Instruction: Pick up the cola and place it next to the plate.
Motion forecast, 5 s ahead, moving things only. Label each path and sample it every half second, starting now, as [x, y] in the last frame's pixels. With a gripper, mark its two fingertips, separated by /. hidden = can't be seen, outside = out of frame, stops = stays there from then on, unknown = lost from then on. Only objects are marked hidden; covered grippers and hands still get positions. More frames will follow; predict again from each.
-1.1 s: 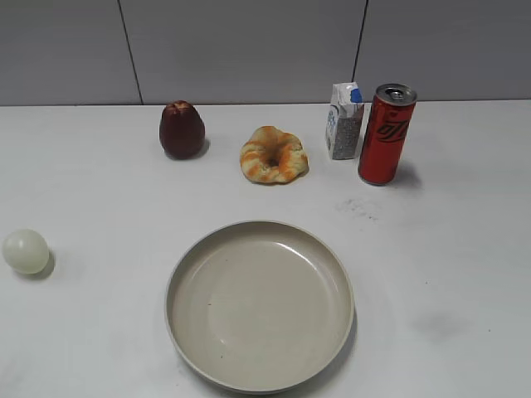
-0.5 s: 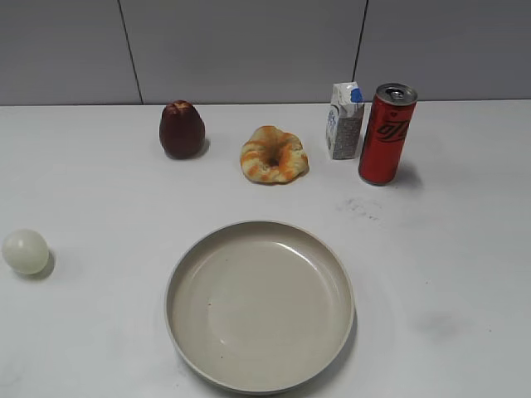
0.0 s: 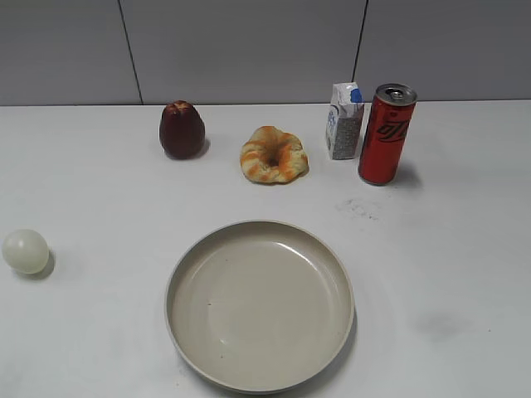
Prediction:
red cola can: [387, 134] [387, 134] [387, 134] [387, 134] [387, 134] [388, 134] [390, 136] [427, 107] [426, 130] [413, 193] [400, 251]
robot's right gripper: outside outside [466, 26]/[522, 31] [381, 58]/[431, 57] [371, 90]/[416, 87] [372, 97]/[411, 95] [376, 110]/[412, 107] [407, 74]/[450, 71] [409, 97]/[461, 88] [400, 199]/[448, 187] [389, 230]/[433, 216]

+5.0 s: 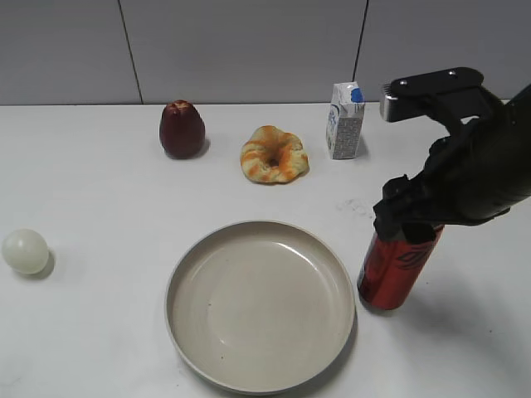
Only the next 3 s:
robot's right gripper: [389, 227]/[433, 214] [382, 231]/[436, 214] [397, 136]/[454, 129] [487, 79]/outside outside outside outside

